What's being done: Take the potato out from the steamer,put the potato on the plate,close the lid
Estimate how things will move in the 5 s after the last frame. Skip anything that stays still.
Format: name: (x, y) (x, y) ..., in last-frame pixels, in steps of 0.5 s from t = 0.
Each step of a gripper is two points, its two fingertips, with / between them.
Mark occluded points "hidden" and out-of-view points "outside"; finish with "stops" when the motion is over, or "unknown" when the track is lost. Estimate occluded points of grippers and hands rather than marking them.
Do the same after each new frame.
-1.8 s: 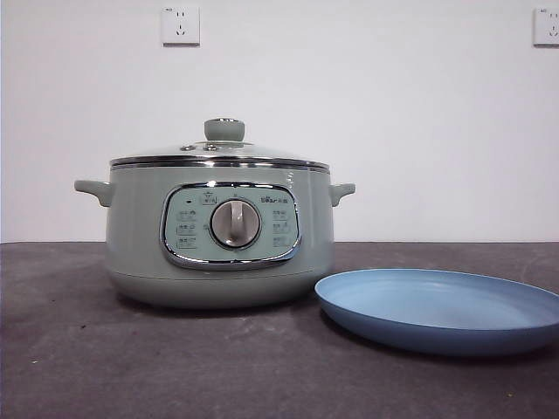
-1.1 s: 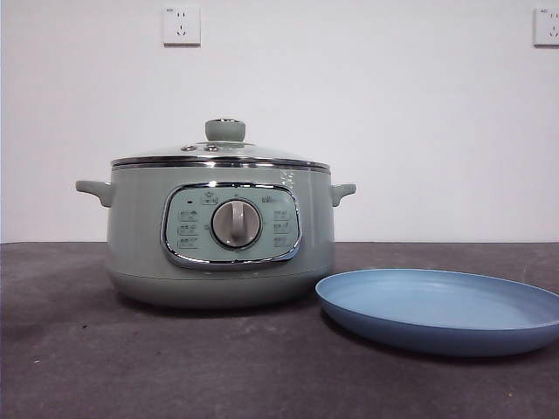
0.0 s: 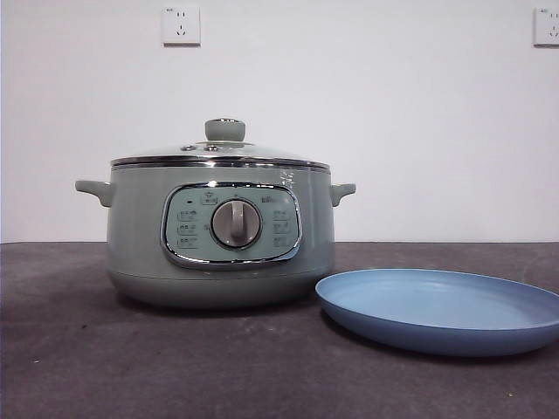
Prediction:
glass lid with knob: (220, 151) (220, 151) (220, 151) (220, 151) (220, 151) (220, 151) (182, 83) hidden hidden hidden hidden
left gripper: outside outside (90, 20)/(121, 3) (157, 84)/(197, 67) (209, 134)/(252, 120) (216, 140)/(243, 134) (179, 62)/(201, 57) outside outside outside outside
right gripper: outside outside outside outside outside outside (517, 2)/(520, 5) (423, 1)/(430, 40) (248, 51)/(308, 97) (181, 148)/(253, 162) (177, 214)/(245, 218)

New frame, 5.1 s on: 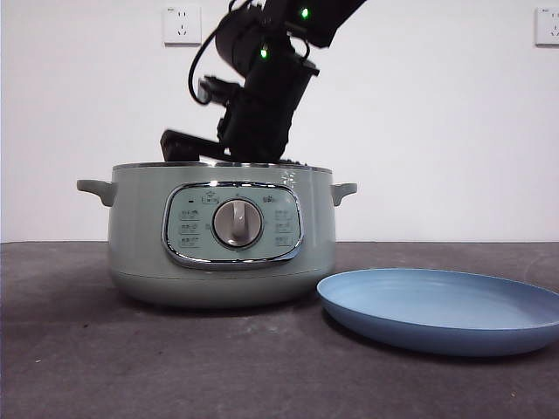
glass lid with knob: hidden hidden hidden hidden hidden hidden (111, 2) (165, 51) (208, 107) (223, 151) (223, 151)
orange-brown potato: hidden hidden hidden (451, 96) (446, 245) (441, 289) stops
left gripper: outside outside outside outside outside outside outside outside (200, 85)/(230, 80) (217, 140)/(243, 135) (211, 142)/(246, 135)
right gripper: (177, 222)/(245, 225) (211, 207)/(256, 208) (322, 125)/(387, 119) (407, 98)/(487, 88) (401, 244)/(478, 238) (396, 288)/(472, 282) (387, 280)/(476, 278) (401, 158)/(487, 173) (427, 26)/(512, 59) outside outside

